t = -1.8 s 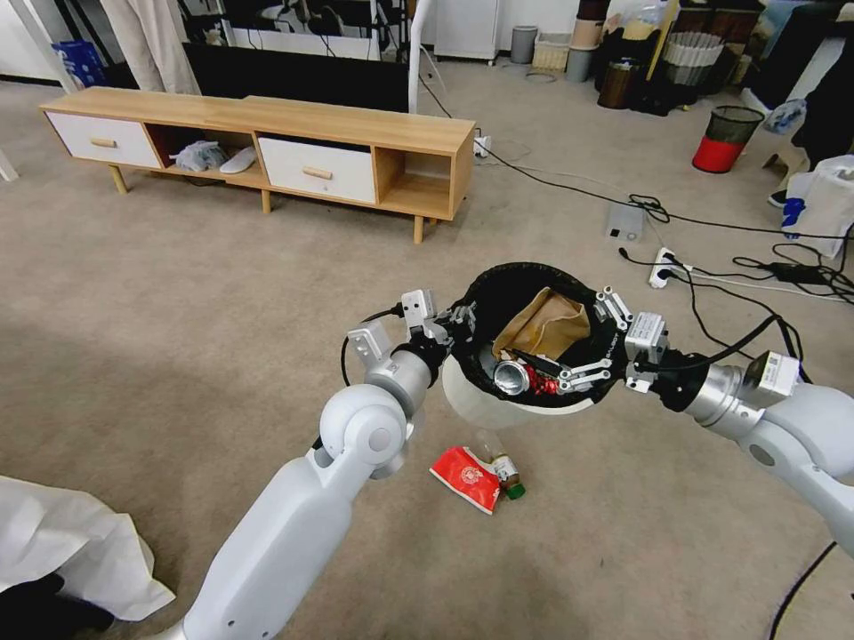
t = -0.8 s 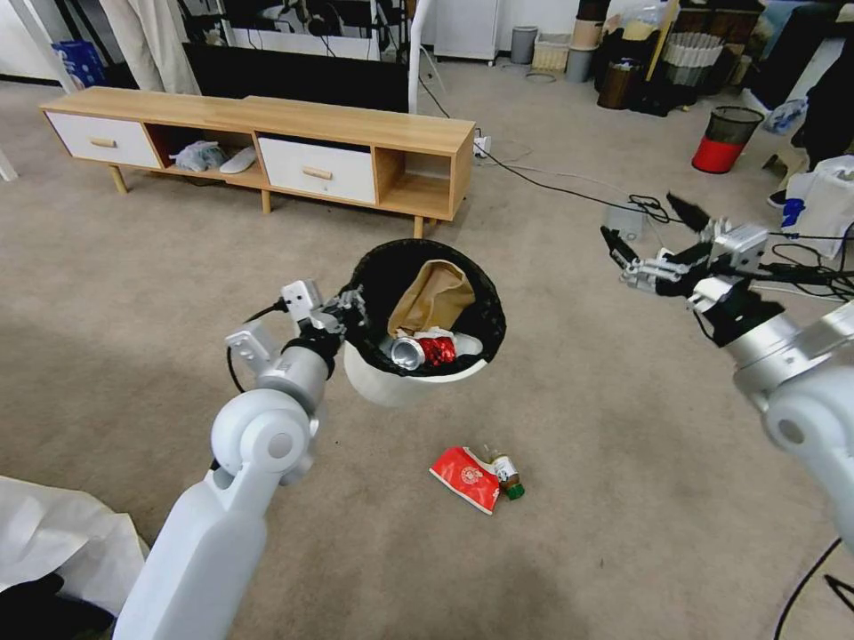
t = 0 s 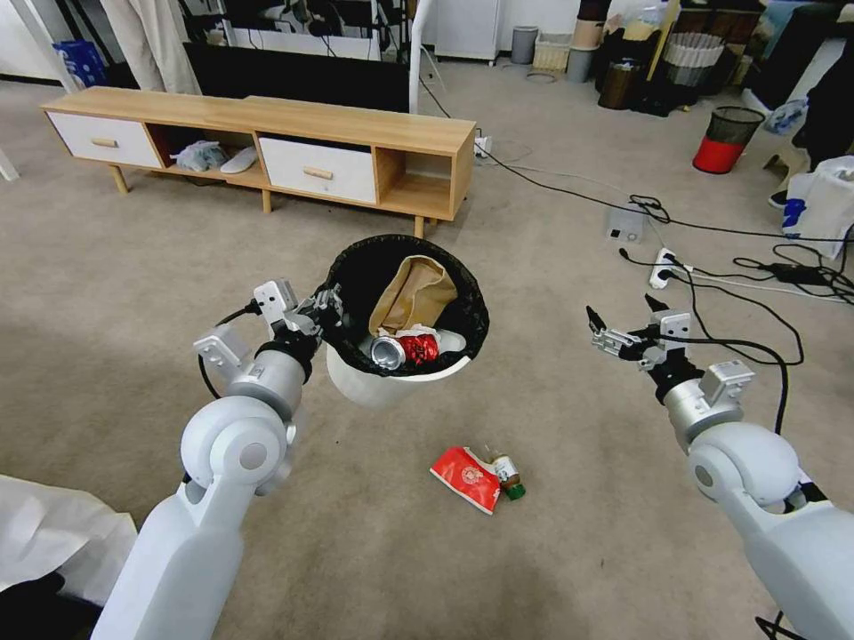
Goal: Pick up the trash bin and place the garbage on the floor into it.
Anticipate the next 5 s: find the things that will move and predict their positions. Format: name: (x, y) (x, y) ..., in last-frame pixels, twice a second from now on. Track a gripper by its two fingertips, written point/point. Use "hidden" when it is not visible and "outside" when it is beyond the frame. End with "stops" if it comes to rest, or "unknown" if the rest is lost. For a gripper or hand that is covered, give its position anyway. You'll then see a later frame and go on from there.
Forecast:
red paper bag: (467, 479) (470, 479) (472, 480) (478, 481) (484, 482) (488, 504) (492, 522) stops
clear plastic bottle with green cap: (502, 464) (504, 465) (507, 467) (513, 468) (520, 470) (526, 490) (530, 508) (531, 513) stops
robot's right gripper: (651, 298)/(592, 308) (648, 302)/(590, 314) (642, 306)/(584, 320) (637, 303)/(579, 320) (628, 305)/(572, 325) (622, 308)/(567, 327) (612, 304)/(559, 325) (609, 306)/(557, 329) (587, 334)/(537, 354) (543, 454)/(503, 475) (557, 515)/(517, 535)

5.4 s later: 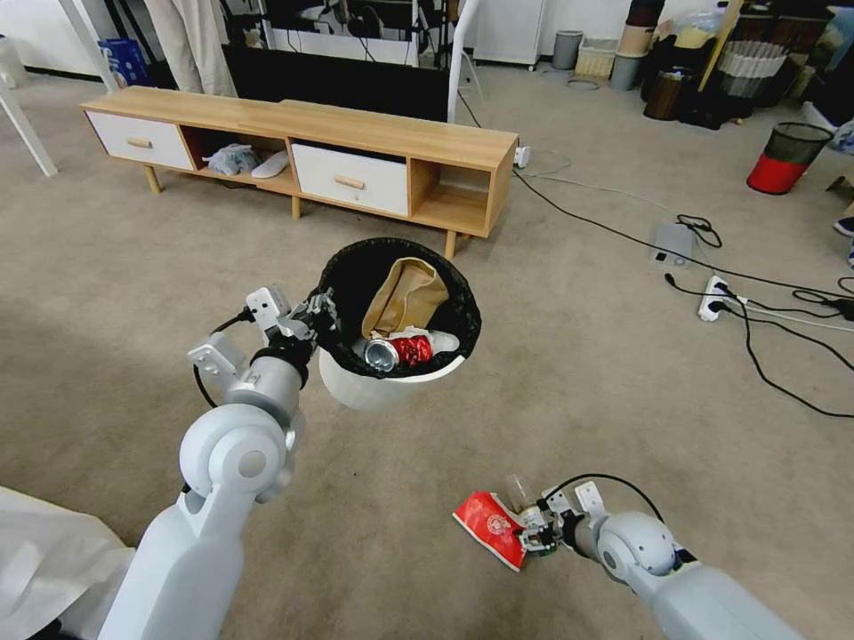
red paper bag: (494, 528) (508, 518) (519, 513) (520, 514) (520, 515) (516, 518) (516, 513) (515, 505) (523, 472) (540, 420) (562, 361)
clear plastic bottle with green cap: (531, 515) (548, 509) (569, 501) (576, 499) stops
robot's right gripper: (555, 514)/(516, 531) (559, 487)/(521, 502) (557, 471)/(519, 484) (559, 472)/(520, 486) (547, 474)/(512, 497) (534, 474)/(502, 503) (526, 481)/(505, 501) (518, 486)/(514, 490) (515, 487)/(515, 487) (532, 442)/(532, 442) (576, 370)/(576, 370)

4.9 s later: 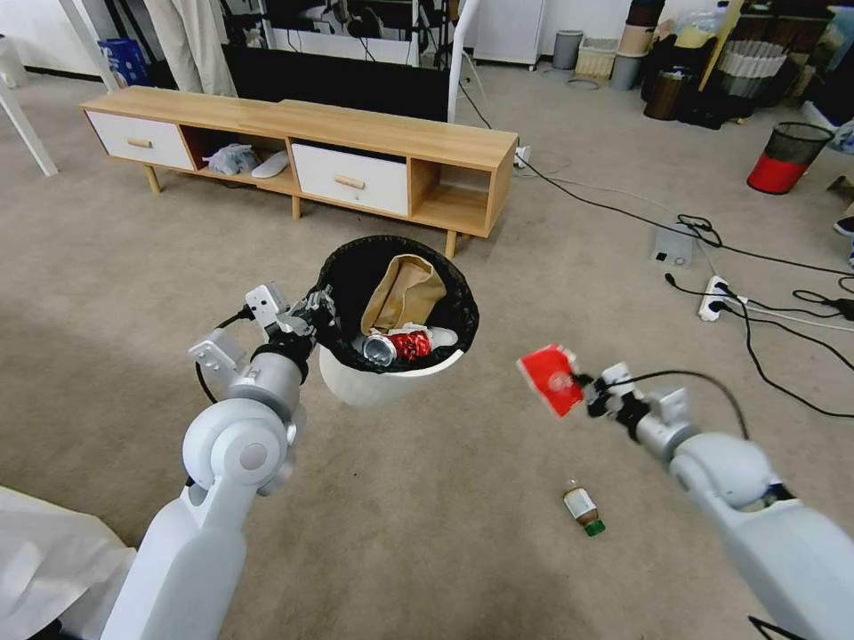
white trash bin with black liner: (396, 321) (398, 325) (417, 344) (450, 356) (480, 351) (485, 342) (482, 341) (478, 342) (469, 340) (460, 339) (454, 337)
red paper bag: (552, 379) (602, 288) (593, 217) (534, 237) (496, 289) (488, 318) (488, 334) (486, 348) (481, 347) (473, 345) (466, 344)
red soda can: (398, 347) (399, 351) (417, 369) (449, 381) (477, 377) (481, 370) (476, 367) (469, 366) (462, 363) (454, 362) (447, 361)
brown paper bag: (403, 295) (404, 299) (424, 318) (459, 334) (491, 334) (497, 326) (495, 323) (490, 322) (482, 319) (473, 317) (466, 314)
robot's left gripper: (328, 282)/(331, 280) (329, 285)/(332, 283) (354, 303)/(357, 302) (399, 312)/(402, 311) (435, 303)/(438, 302) (435, 294)/(439, 293) (428, 295)/(432, 294) (429, 296)/(432, 296) (414, 295)/(417, 294) (403, 293)/(406, 292) (395, 292)/(398, 291)
robot's right gripper: (567, 382)/(567, 382) (624, 295)/(624, 295) (638, 196)/(638, 196) (560, 234)/(559, 234) (527, 286)/(526, 286) (516, 316)/(516, 317) (522, 306)/(514, 315) (542, 285)/(504, 321) (589, 239)/(532, 284) (682, 228)/(617, 262) (661, 313)/(607, 341)

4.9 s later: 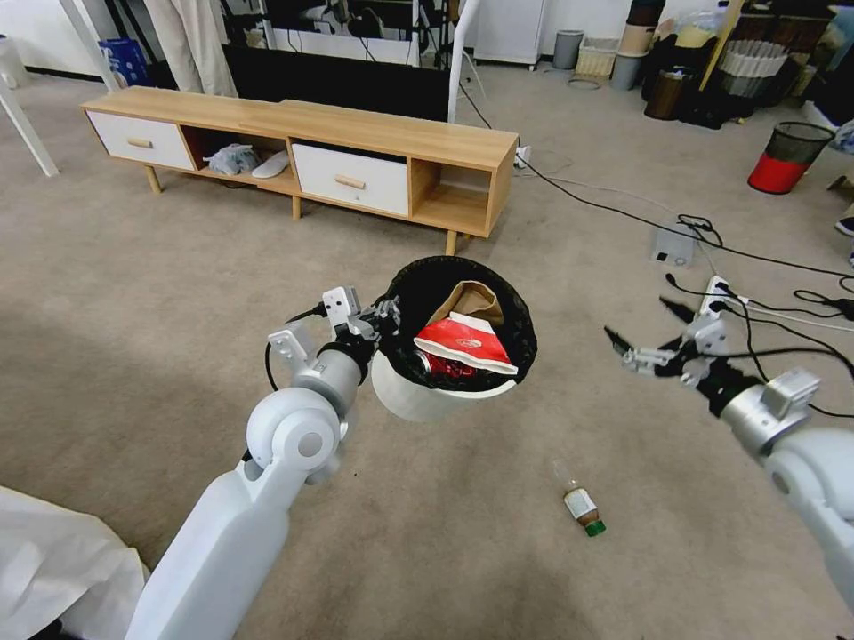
clear plastic bottle with green cap: (576, 499) (576, 499) (576, 499) (576, 499) (575, 499) (573, 499) (578, 498) (591, 497) (597, 495) stops
robot's right gripper: (668, 295)/(611, 324) (608, 384)/(564, 408) (591, 430)/(550, 449) (589, 467)/(550, 486) (589, 476)/(551, 496) (578, 486)/(552, 501) (569, 496)/(562, 500) (580, 485)/(553, 500) (587, 474)/(550, 496) (604, 471)/(566, 491) (626, 483)/(587, 501)

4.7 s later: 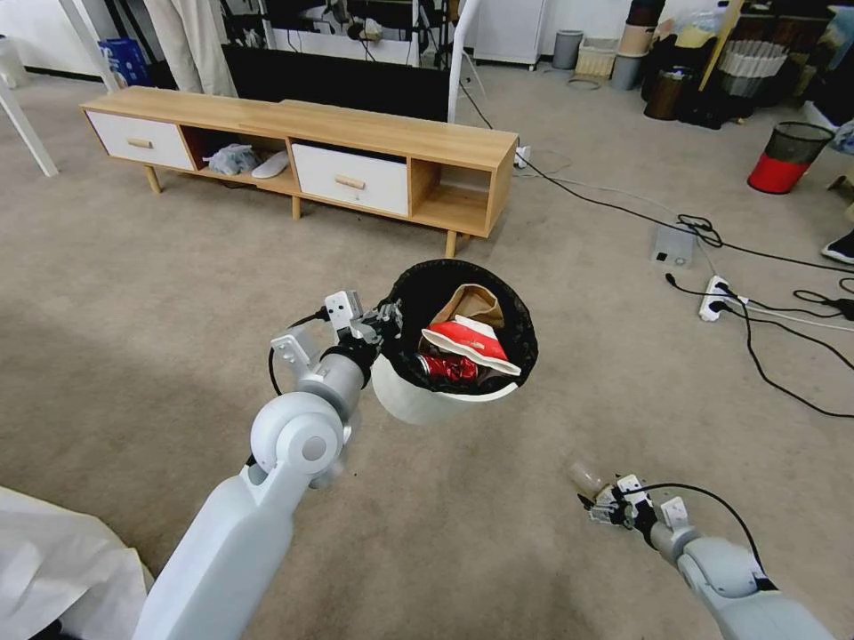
white trash bin with black liner: (455, 341) (454, 342) (454, 342) (454, 342) (453, 342) (451, 344) (455, 347) (465, 351) (474, 355) (485, 361) (498, 368)
red paper bag: (471, 345) (471, 346) (470, 346) (470, 346) (469, 346) (467, 348) (472, 351) (481, 355) (491, 359) (503, 366) (517, 373)
clear plastic bottle with green cap: (599, 493) (599, 494) (599, 495) (597, 491) (598, 457) (627, 389) (627, 345) (595, 325) (564, 306) (533, 306) (520, 316)
red soda can: (448, 367) (448, 367) (447, 368) (447, 367) (446, 367) (444, 369) (449, 371) (458, 375) (467, 379) (479, 386) (492, 393)
brown paper bag: (467, 319) (467, 319) (466, 320) (466, 319) (465, 319) (463, 322) (468, 325) (477, 328) (487, 332) (499, 339) (512, 345)
robot's left gripper: (398, 296)/(401, 295) (397, 296)/(400, 295) (395, 298)/(398, 297) (396, 298)/(399, 297) (396, 298)/(400, 297) (394, 300)/(397, 299) (395, 303)/(398, 301) (404, 304)/(408, 303) (421, 308)/(424, 307) (431, 312)/(435, 311) (450, 317)/(453, 316)
robot's right gripper: (617, 474)/(578, 493) (625, 491)/(586, 508) (619, 496)/(585, 511) (609, 497)/(594, 504) (604, 468)/(589, 476) (632, 382)/(614, 390) (674, 292)/(651, 301) (634, 261)/(610, 276) (573, 290)/(555, 310) (541, 302)/(526, 324) (530, 315)/(515, 337)

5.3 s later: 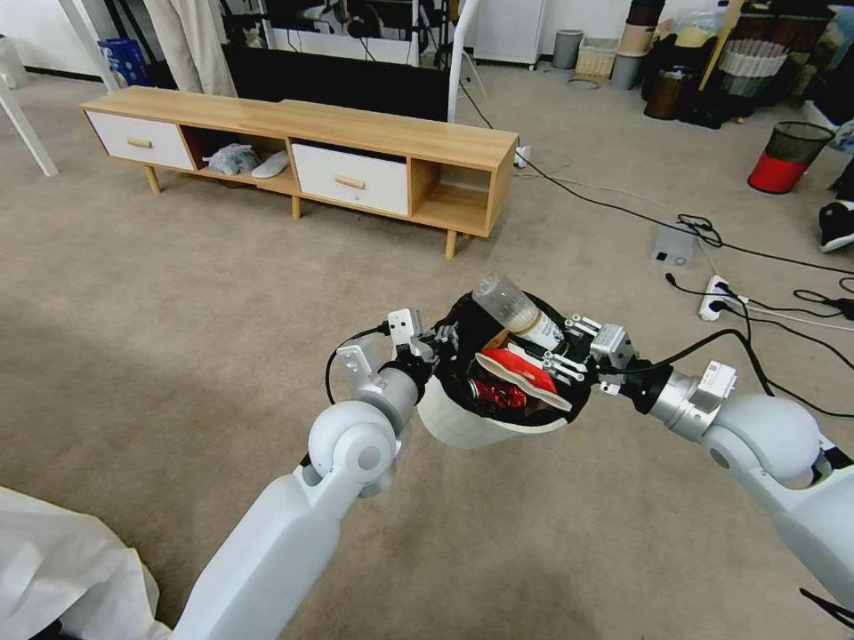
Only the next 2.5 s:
white trash bin with black liner: (503, 368) (499, 367) (499, 366) (477, 355) (450, 341) (423, 328)
red paper bag: (523, 373) (512, 376) (511, 375) (489, 363) (462, 349) (435, 335)
clear plastic bottle with green cap: (522, 316) (516, 355) (516, 361) (495, 348) (467, 333) (440, 317)
red soda can: (496, 393) (491, 392) (491, 391) (470, 381) (443, 368) (416, 356)
brown paper bag: (516, 345) (512, 345) (512, 343) (490, 331) (462, 317) (434, 303)
robot's left gripper: (455, 318)/(458, 317) (451, 319)/(454, 319) (449, 317)/(453, 316) (432, 314)/(435, 313) (386, 286)/(389, 285) (368, 285)/(372, 283)
robot's right gripper: (533, 312)/(518, 334) (552, 298)/(518, 338) (557, 294)/(516, 342) (591, 247)/(541, 294) (754, 208)/(673, 227) (783, 259)/(700, 265)

